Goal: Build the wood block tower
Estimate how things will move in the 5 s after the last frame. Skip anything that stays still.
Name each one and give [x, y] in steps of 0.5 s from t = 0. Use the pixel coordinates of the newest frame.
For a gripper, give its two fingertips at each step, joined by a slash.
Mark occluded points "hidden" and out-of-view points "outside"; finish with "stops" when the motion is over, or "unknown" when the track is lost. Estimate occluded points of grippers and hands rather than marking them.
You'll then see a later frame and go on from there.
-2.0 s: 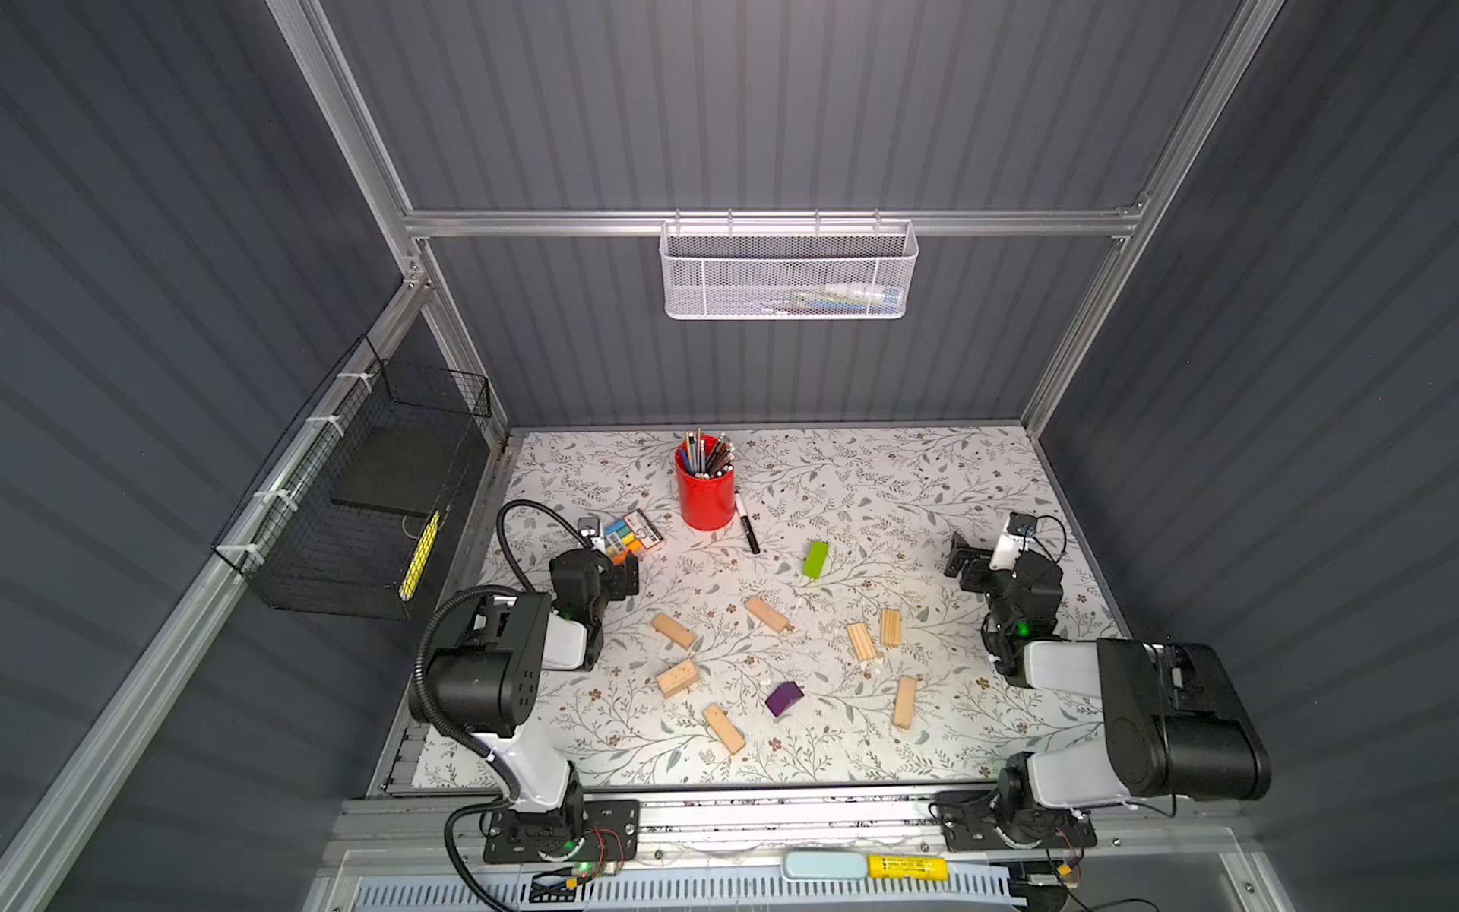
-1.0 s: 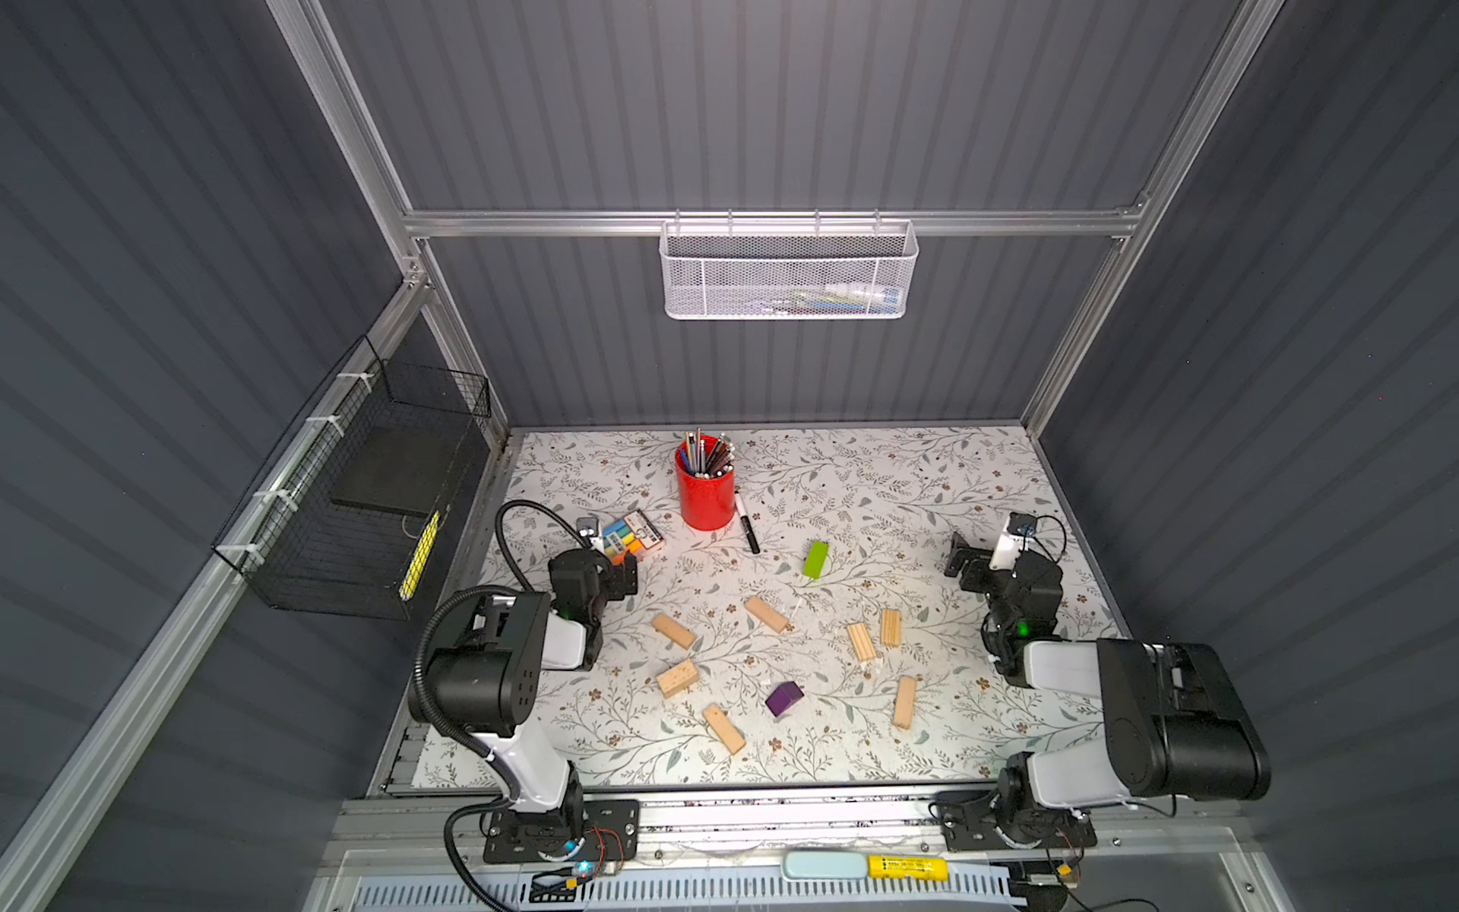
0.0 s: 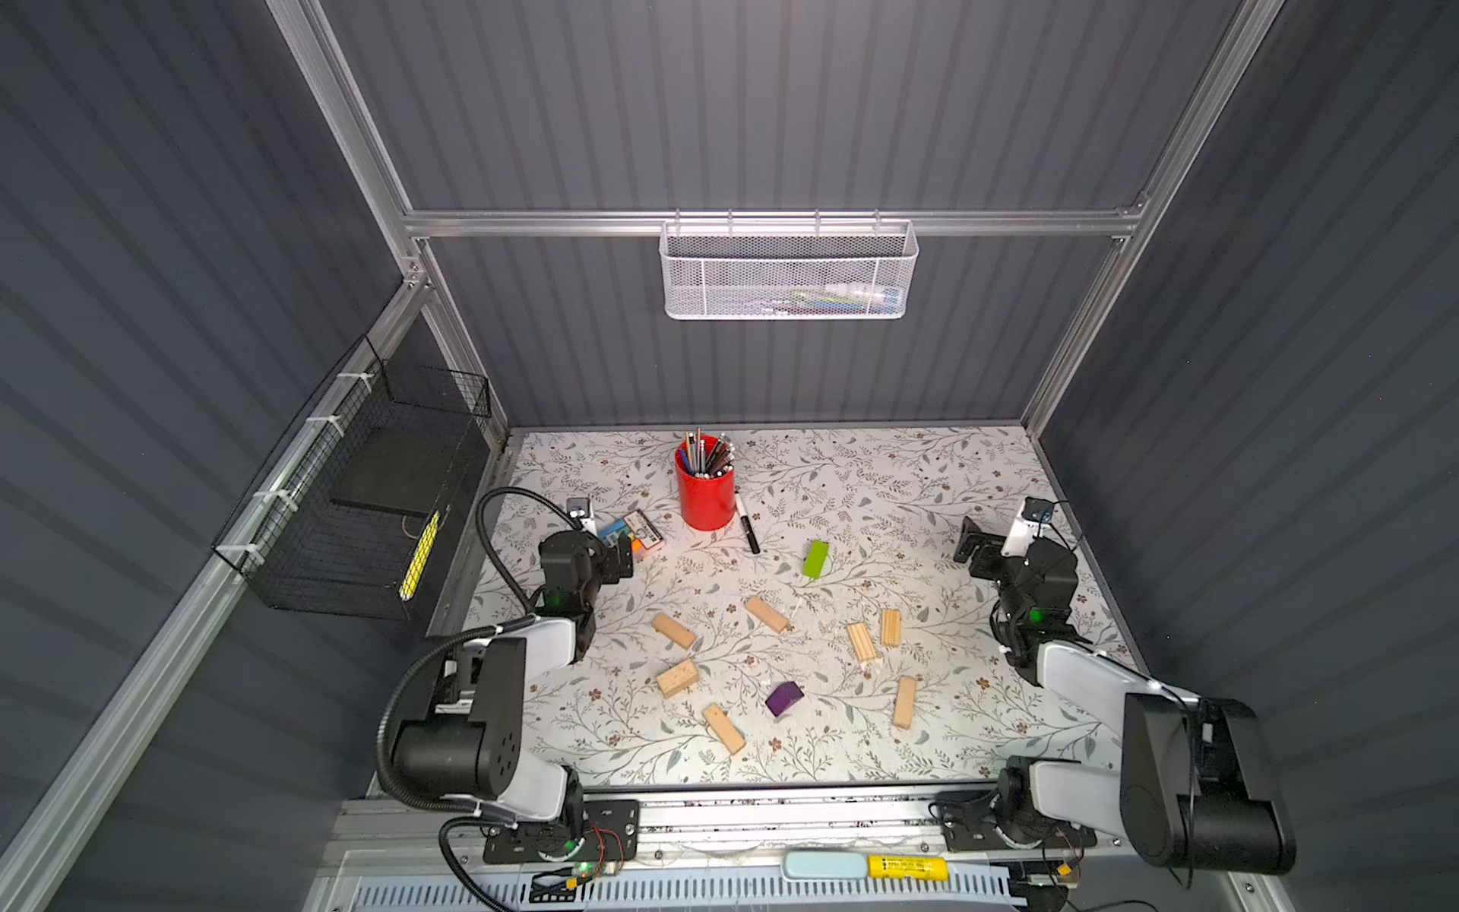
wooden block: [672, 629] [672, 629] [672, 629] [672, 629] [672, 629] [672, 629] [672, 629] hidden [727, 629] stops
robot's left gripper: [567, 536]/[622, 534] [562, 532]/[614, 513] [600, 573]/[646, 547] [635, 607]/[686, 581] [654, 627]/[697, 608] [657, 632]/[690, 617] [665, 640]/[689, 630] [682, 634]/[695, 630] [719, 639]/[732, 639] [728, 633]/[741, 633] [725, 632]/[746, 631]
robot's right gripper: [964, 521]/[1021, 531] [979, 516]/[1027, 546] [933, 538]/[978, 566] [856, 581]/[906, 592] [806, 613]/[858, 613] [805, 610]/[857, 610] [807, 612]/[860, 610] [804, 612]/[856, 610] [809, 622]/[862, 627] stops

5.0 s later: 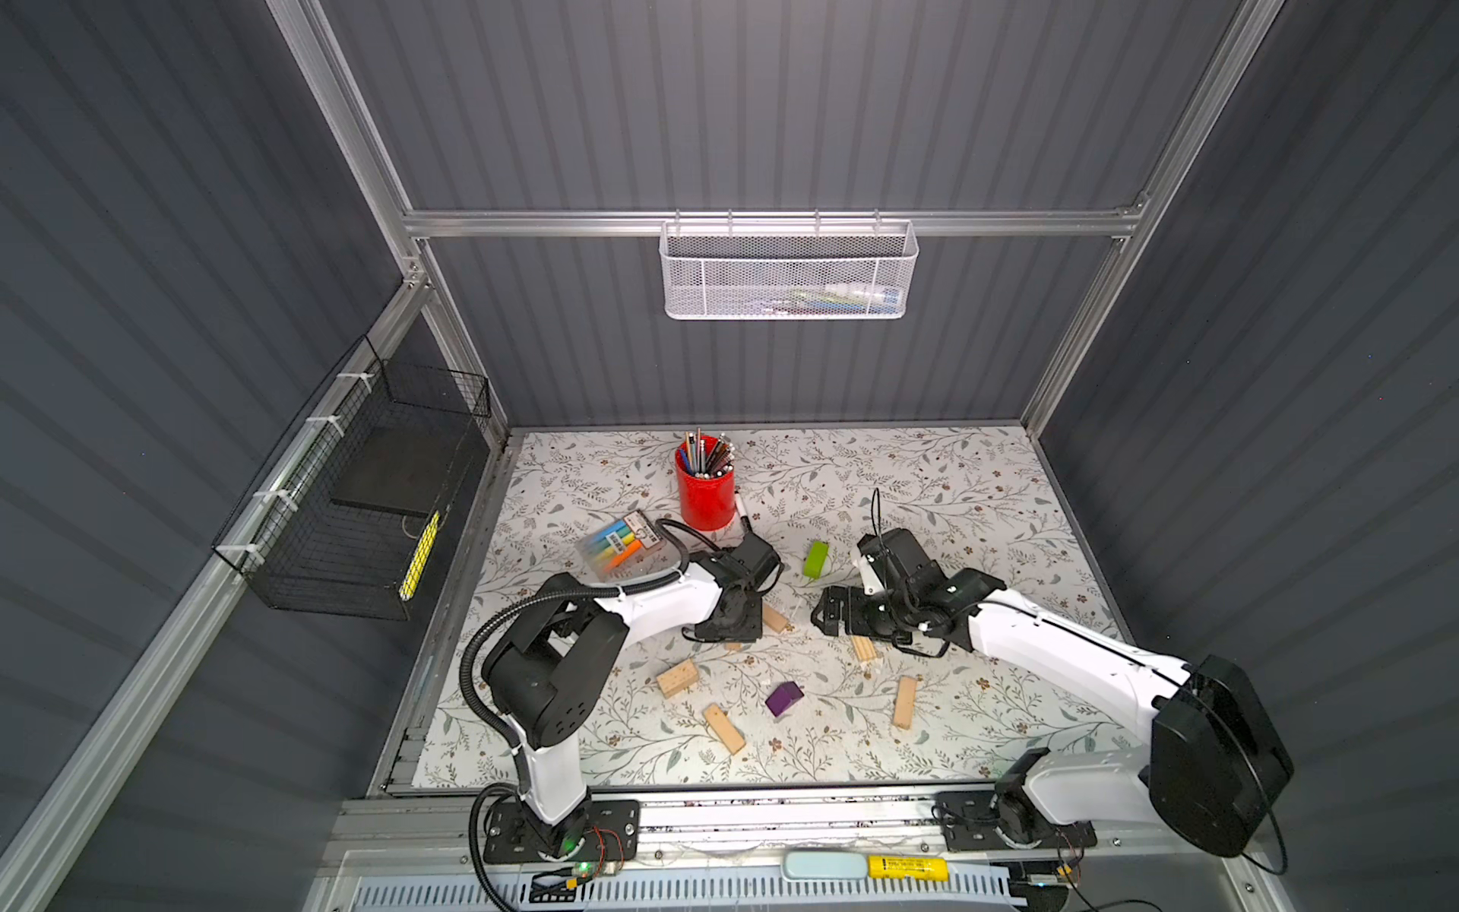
robot's left gripper: [725, 632]/[746, 631] [718, 630]/[751, 629] [691, 592]/[738, 589] [664, 618]/[718, 614] [659, 620]/[715, 611] stops
robot's right gripper: [813, 618]/[863, 625] [809, 616]/[859, 620] [797, 608]/[846, 605] [774, 627]/[812, 614] [765, 625]/[792, 613] [758, 621]/[778, 611] [758, 621]/[772, 613] [762, 623]/[776, 618] [756, 636]/[771, 636] [746, 628]/[761, 630] [741, 626]/[761, 628]

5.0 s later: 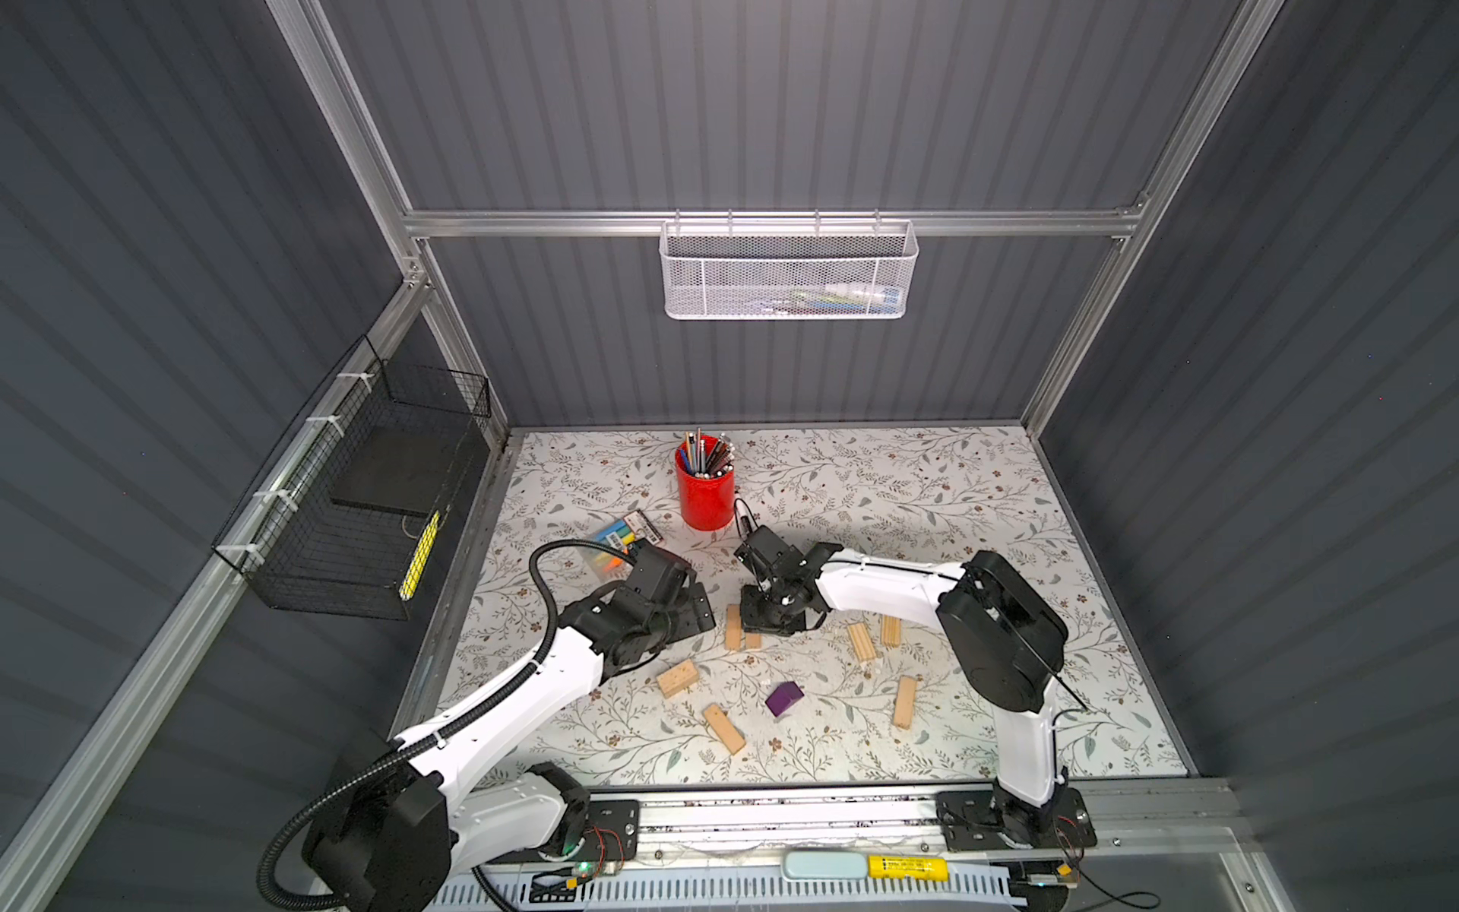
robot's left gripper: [657, 623]/[707, 605] [662, 626]/[711, 609] [666, 627]/[715, 610] [667, 628]/[716, 611] [667, 629]/[716, 612] [667, 629]/[716, 613] [665, 630]/[715, 614] [664, 637]/[711, 620] [684, 670]/[731, 655] [707, 718]/[755, 706] [700, 744]/[740, 729]
robot's right gripper: [741, 626]/[761, 628] [752, 624]/[767, 628] [750, 622]/[761, 624] [748, 625]/[756, 626] [746, 625]/[754, 627] [743, 626]/[751, 629] [743, 620]/[756, 624] [757, 620]/[780, 624] [782, 641]/[815, 644] [798, 658]/[844, 661] [812, 635]/[858, 644]

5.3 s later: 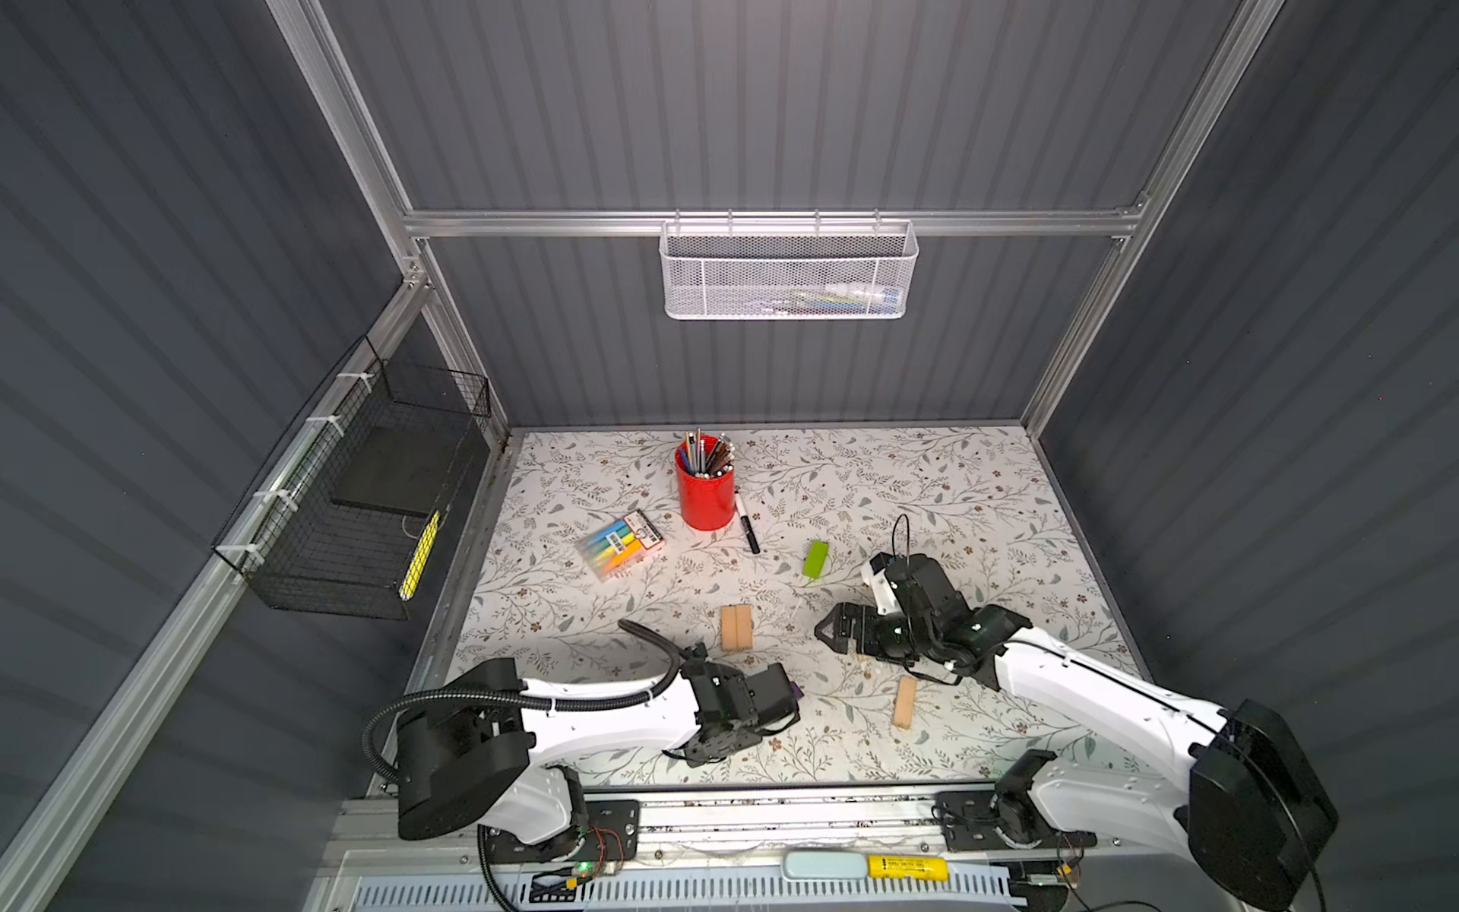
robot's left gripper: [705, 742]/[741, 729] [715, 731]/[743, 721] [717, 728]/[738, 721] [719, 713]/[734, 710] [717, 651]/[732, 648] [725, 624]/[739, 624] stops
robot's right gripper: [816, 632]/[862, 642] [815, 635]/[860, 646] [814, 636]/[859, 647] [815, 635]/[860, 646] [813, 623]/[855, 638] [813, 602]/[853, 623] stops

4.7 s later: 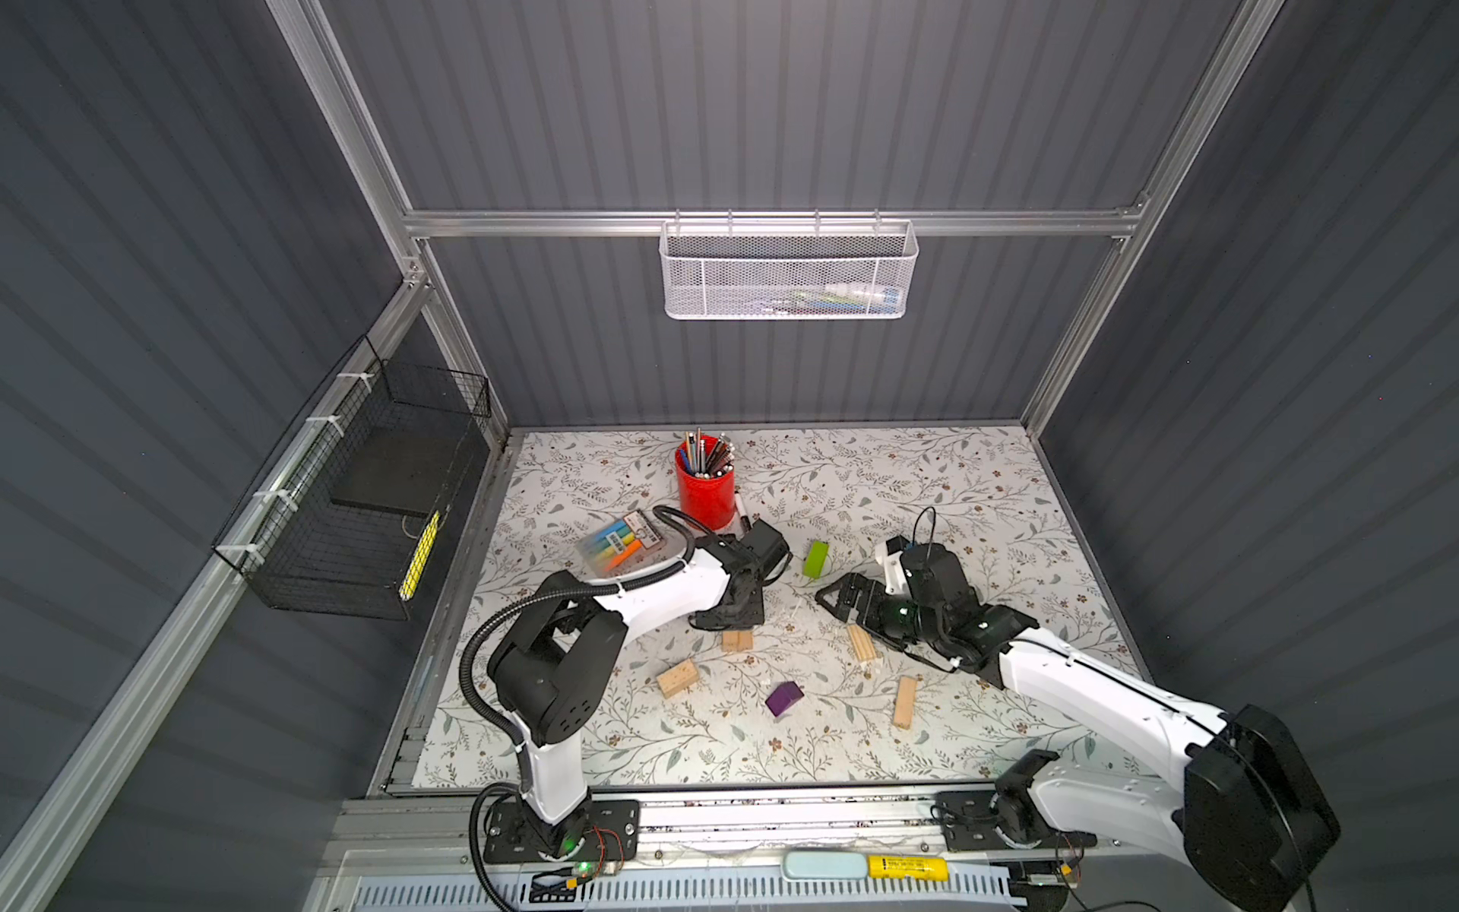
wooden block: [905, 702] [905, 702] [905, 702] [905, 702] [905, 702] [905, 702] [905, 702] [905, 702] [905, 702] [890, 684] [829, 643]
robot's left gripper: [723, 619]/[737, 618] [721, 622]/[735, 621] [721, 621]/[735, 620] [720, 620]/[736, 618] [714, 617]/[744, 615] [703, 626]/[750, 622] [721, 639]/[780, 641] [716, 632]/[776, 635] [711, 631]/[771, 633] [701, 627]/[761, 627] [675, 621]/[731, 613]
robot's right gripper: [817, 596]/[856, 619] [817, 596]/[855, 619] [817, 596]/[855, 619] [816, 595]/[854, 618] [822, 603]/[861, 625] [863, 632]/[917, 652] [887, 680]/[937, 694] [893, 697]/[923, 705] [894, 698]/[912, 703] [889, 686]/[904, 690] [814, 639]/[828, 640]

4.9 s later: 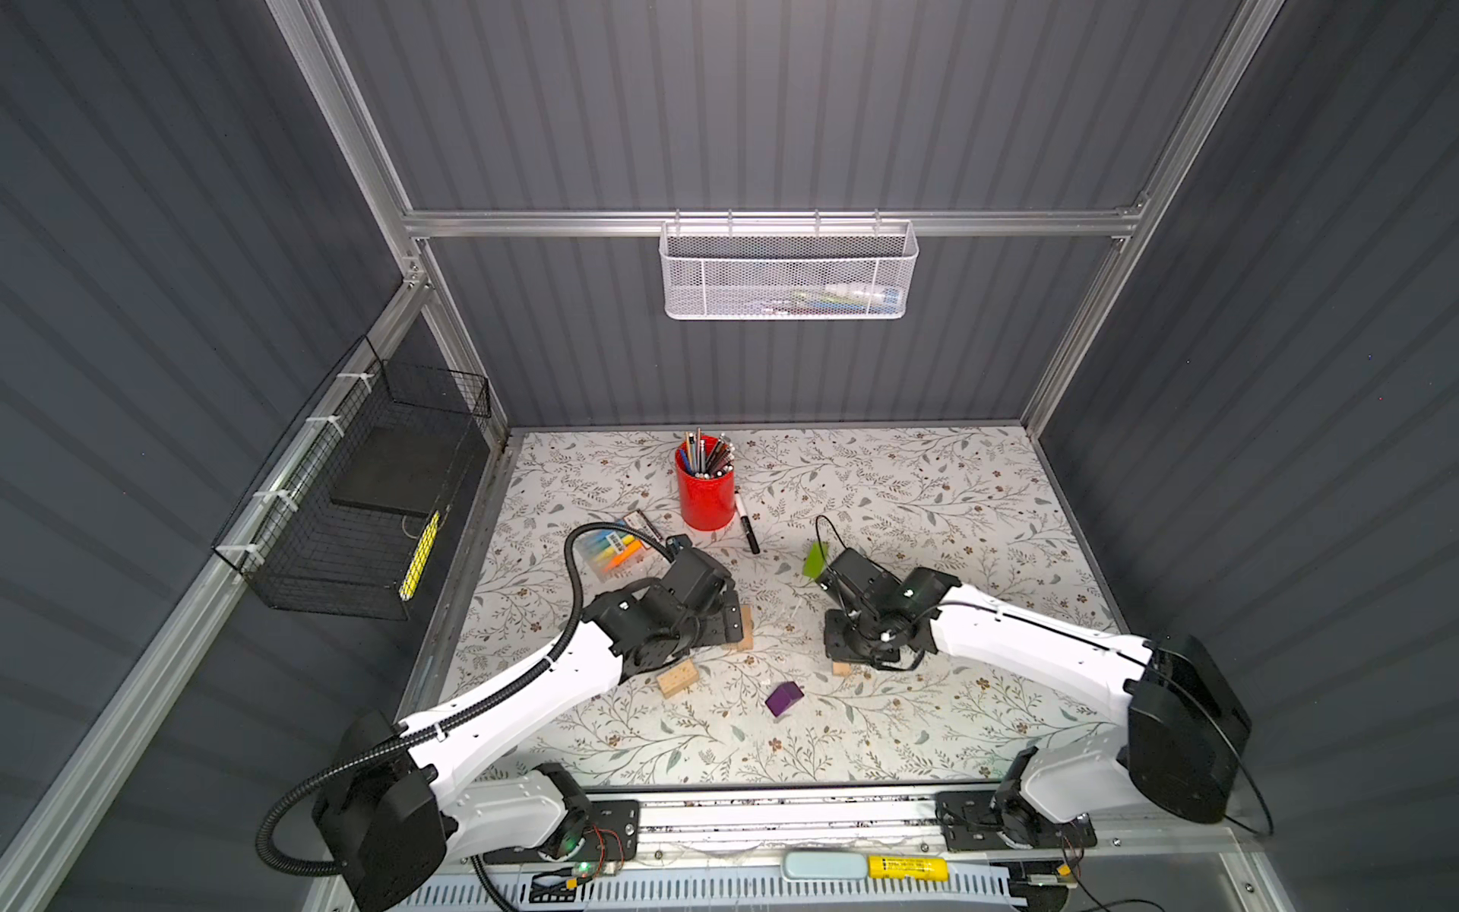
wooden block: [846, 650] [787, 628] [758, 622] [749, 620] stops
robot's left gripper: [680, 620]/[736, 613] [659, 624]/[714, 614] [642, 630]/[700, 617] [634, 632]/[694, 618] [632, 632]/[693, 618] [632, 632]/[692, 618] [637, 630]/[696, 617] [665, 626]/[713, 616] stops
robot's right gripper: [831, 648]/[846, 649] [762, 624]/[776, 625] [743, 618]/[756, 618] stops

